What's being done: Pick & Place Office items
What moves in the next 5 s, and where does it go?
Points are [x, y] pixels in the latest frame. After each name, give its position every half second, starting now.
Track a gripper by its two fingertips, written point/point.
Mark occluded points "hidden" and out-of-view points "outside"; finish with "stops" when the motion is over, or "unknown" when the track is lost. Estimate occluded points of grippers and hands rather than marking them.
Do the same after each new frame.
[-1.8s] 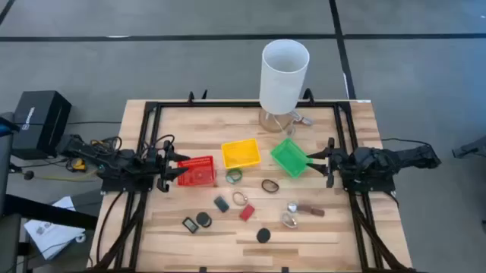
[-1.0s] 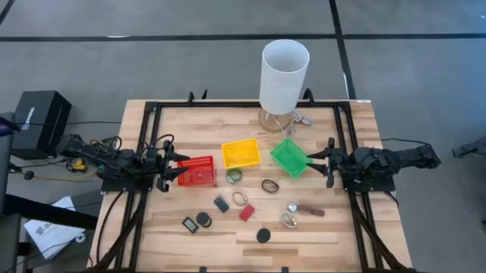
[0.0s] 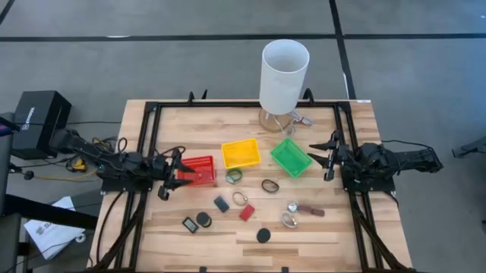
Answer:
small jar with black lid: [204, 220] [204, 220] [204, 220] [204, 220] [204, 220] [204, 220] [204, 220] [204, 220] [205, 219] [205, 218] [205, 186]
robot's left gripper: [196, 172]/[194, 181] [206, 186]/[203, 195] [218, 198]/[214, 207] [217, 199]/[211, 213] [215, 212]/[207, 226] [215, 214]/[208, 227] [213, 217]/[205, 231] [213, 216]/[206, 229] [213, 216]/[206, 229] [214, 214]/[208, 225] [212, 177]/[211, 189]

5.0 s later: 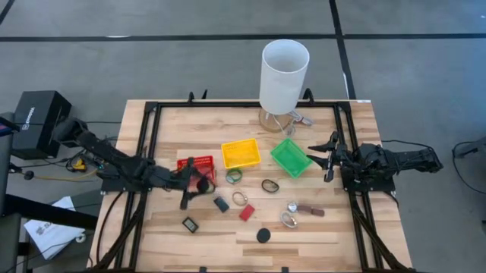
small jar with black lid: [205, 186] [211, 189] [216, 192] [217, 193] [217, 194] [217, 194] [217, 194] hidden hidden hidden hidden
red plastic basket: [196, 171] [196, 165] [194, 160] stops
robot's left gripper: [212, 177]/[211, 189] [212, 165]/[213, 171] [217, 171]/[217, 181] [220, 173]/[220, 182] [220, 174]/[220, 183] [229, 176]/[228, 186] [230, 186]/[226, 199] [221, 192]/[215, 204] [222, 192]/[214, 203] [222, 192]/[215, 200] [224, 189]/[218, 198]

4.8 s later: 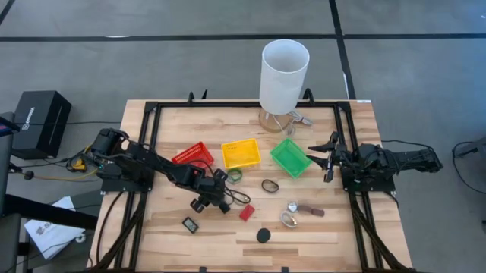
small jar with black lid: hidden hidden [212, 156] [202, 151] [200, 150] [203, 151] [204, 152] [205, 151] [206, 151] [206, 154] [206, 156]
robot's left gripper: [222, 191]/[216, 199] [225, 180]/[222, 191] [214, 146]/[218, 156] [203, 141]/[209, 148] [200, 143]/[206, 149] [203, 144]/[209, 149] [203, 143]/[212, 151] [203, 141]/[212, 149] [202, 144]/[211, 153] [200, 146]/[208, 155] [203, 148]/[210, 157]

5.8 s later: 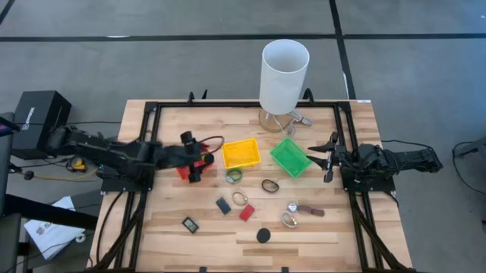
robot's left gripper: [209, 146]/[212, 161] [209, 153]/[207, 167] [208, 150]/[204, 164] [210, 152]/[206, 163] [211, 153]/[209, 161] [208, 149]/[210, 157] [204, 148]/[208, 154] [203, 149]/[207, 156] [202, 137]/[209, 148] [206, 143]/[210, 154] [235, 166]/[233, 178]

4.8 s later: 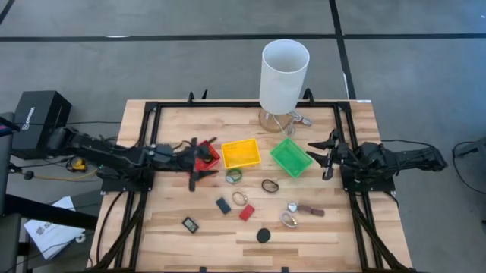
green wristwatch: [234, 176] [234, 176] hidden hidden [235, 173] [237, 162] [235, 153] stops
robot's left gripper: [220, 159]/[220, 170] [240, 170]/[238, 181] [235, 174]/[232, 184] [229, 178]/[227, 184] [236, 192]/[235, 194] [241, 159]/[240, 160] [238, 154]/[238, 159] [240, 155]/[239, 163] [219, 160]/[219, 165] [217, 151]/[218, 156] [217, 151]/[218, 156]
robot's right gripper: [306, 151]/[308, 144] [300, 150]/[302, 144] [299, 150]/[301, 144] [299, 150]/[301, 144] [299, 150]/[301, 144] [299, 148]/[301, 142] [299, 148]/[301, 141] [298, 149]/[300, 142] [296, 146]/[298, 140] [294, 149]/[295, 142] [287, 174]/[285, 164]

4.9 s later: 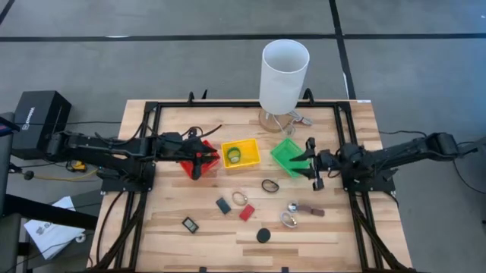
red rectangular eraser: [247, 212] [247, 212] [247, 212] [247, 212] [247, 212] [247, 212] [262, 187] [277, 167] [287, 160] hidden [288, 161]
robot's right gripper: [290, 169]/[288, 161] [267, 189]/[264, 177] [255, 205]/[249, 197] [250, 218]/[243, 212] [249, 219]/[242, 212] [248, 216]/[243, 211] [260, 196]/[256, 190] [287, 167]/[285, 161] [284, 163]/[283, 153] [275, 161]/[273, 152] [279, 166]/[277, 157]

